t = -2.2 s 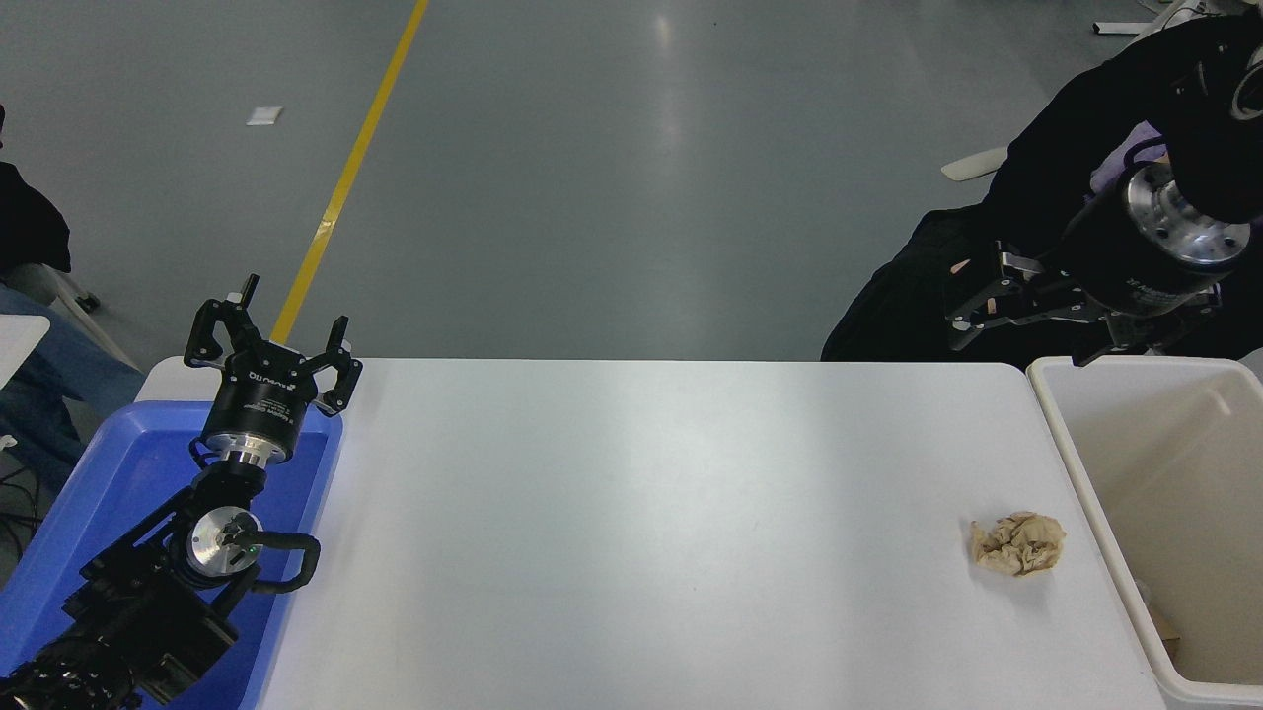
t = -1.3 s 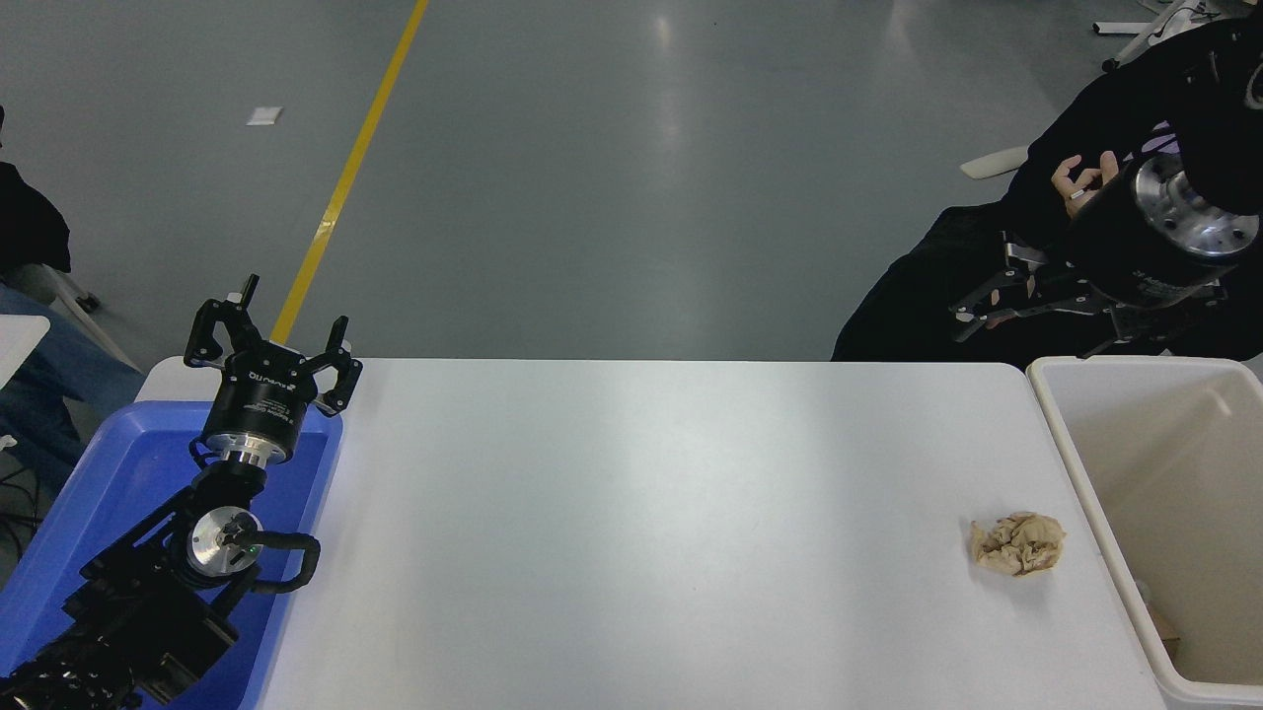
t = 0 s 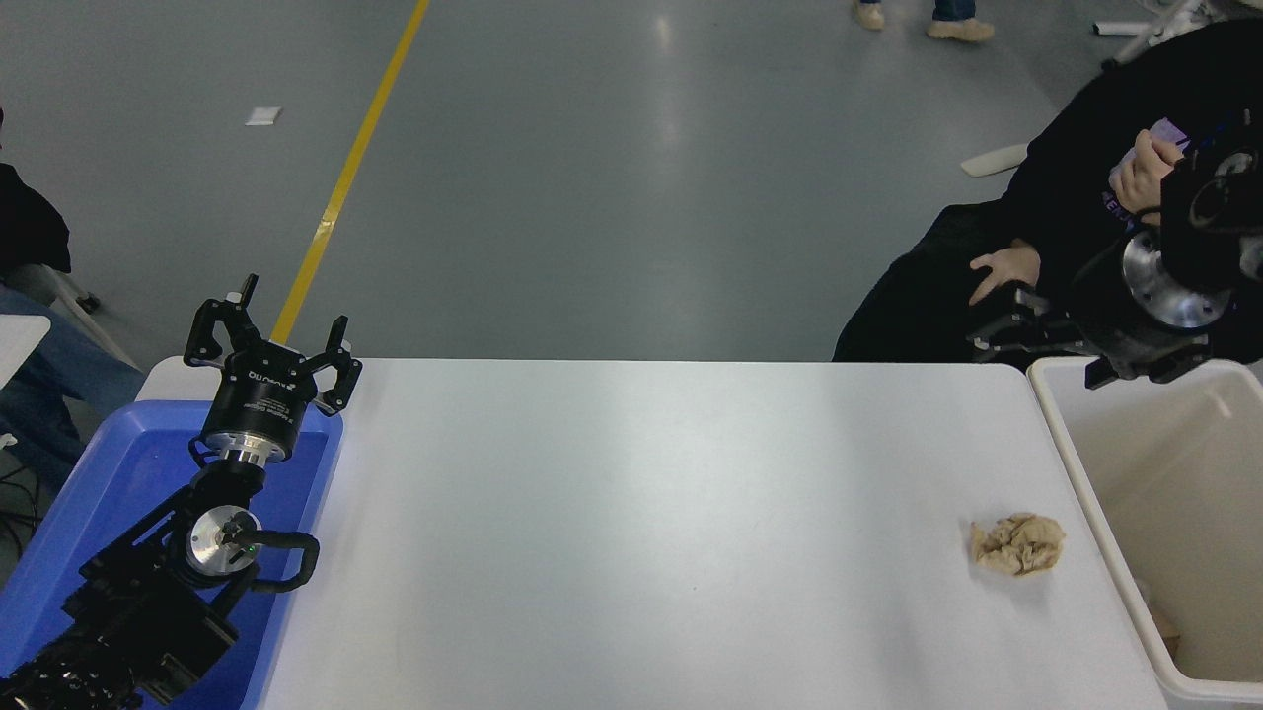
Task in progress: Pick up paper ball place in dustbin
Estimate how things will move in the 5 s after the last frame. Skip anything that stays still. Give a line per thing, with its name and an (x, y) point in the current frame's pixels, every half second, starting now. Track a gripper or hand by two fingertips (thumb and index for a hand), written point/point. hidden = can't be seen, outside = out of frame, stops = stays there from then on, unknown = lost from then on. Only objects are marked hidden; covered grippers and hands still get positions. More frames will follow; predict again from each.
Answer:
crumpled brown paper ball: (1016, 544) (1016, 544) (1016, 544) (1019, 547) (1024, 553) (1017, 550) (1017, 547) (1012, 533) (969, 459) (947, 319) (992, 296)
left hand: (971, 264)/(971, 302) (969, 266)/(969, 306) (969, 265)/(969, 306) (969, 265)/(969, 306) (969, 266)/(969, 306) (976, 263)/(978, 300) (1037, 226)/(1056, 245) (1157, 138)/(1202, 131) (1158, 132)/(1196, 118) outside (1139, 103)/(1158, 81)
right hand: (1172, 150)/(1145, 132) (1143, 132)/(1126, 115) (1144, 135)/(1127, 121) (1158, 137)/(1137, 131) (1161, 134)/(1142, 131) (1168, 137)/(1149, 140) (1168, 145)/(1143, 141) (1166, 154)/(1132, 153) (1150, 166)/(1121, 158) outside outside
robot's right gripper: (986, 356)/(1089, 379) (1003, 444)/(1097, 454) (997, 494)/(1085, 510) (1003, 520)/(1089, 544) (994, 529)/(1071, 555) (1020, 545)/(1020, 545) (1015, 545)/(1015, 545) (1029, 532)/(1029, 532) (957, 462)/(957, 462) (941, 310)/(941, 310) (988, 289)/(988, 289)

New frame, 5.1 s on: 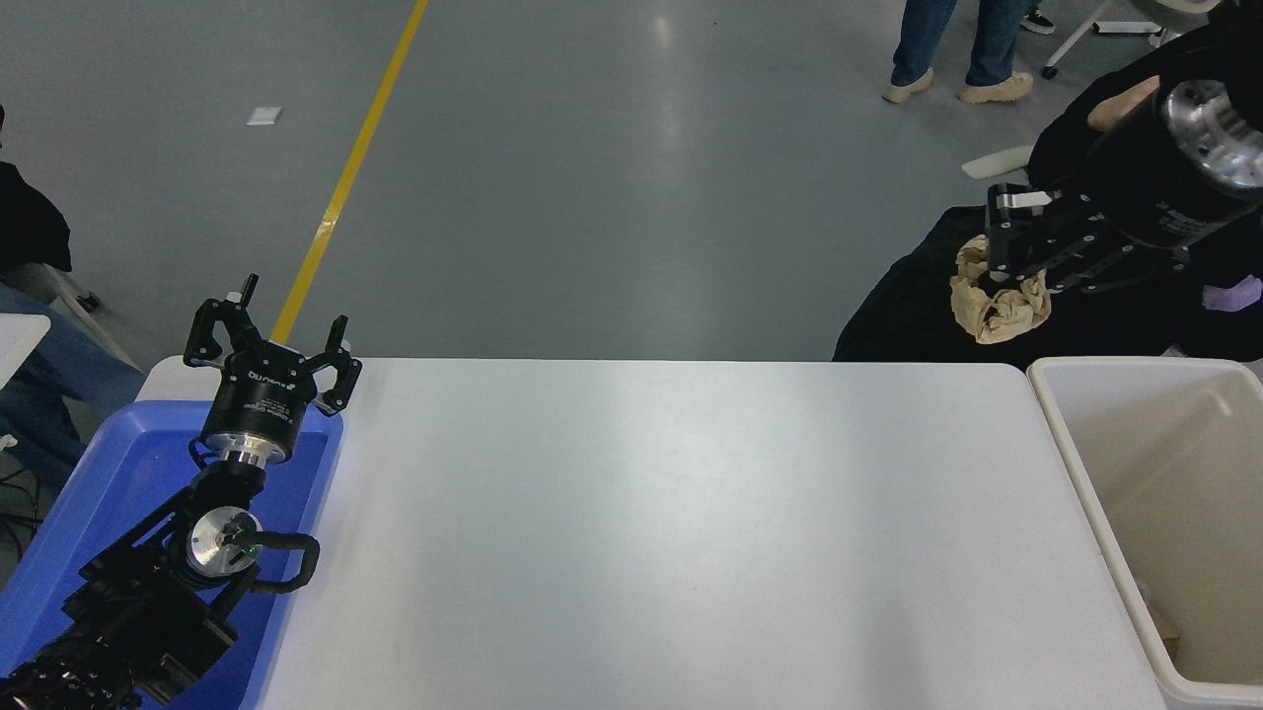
crumpled brown paper ball: (999, 292) (1117, 308) hidden hidden hidden hidden (1255, 487) hidden hidden hidden hidden
left hand: (1139, 103)/(1158, 81) (1130, 166)/(1157, 168) (1062, 187)/(1084, 202) (1120, 141)/(1136, 148) (1184, 129)/(1209, 118) (1189, 116)/(1214, 103) (1196, 111)/(1225, 88) (1198, 107)/(1218, 108) (1166, 101)/(1163, 116) (1158, 103)/(1154, 115) (1187, 96)/(1195, 101)
robot's right gripper: (1012, 291)/(1012, 291) (1238, 372)/(1238, 372) outside outside outside outside outside outside (1257, 444)/outside (1203, 458)/outside (1096, 431)/(1204, 472)

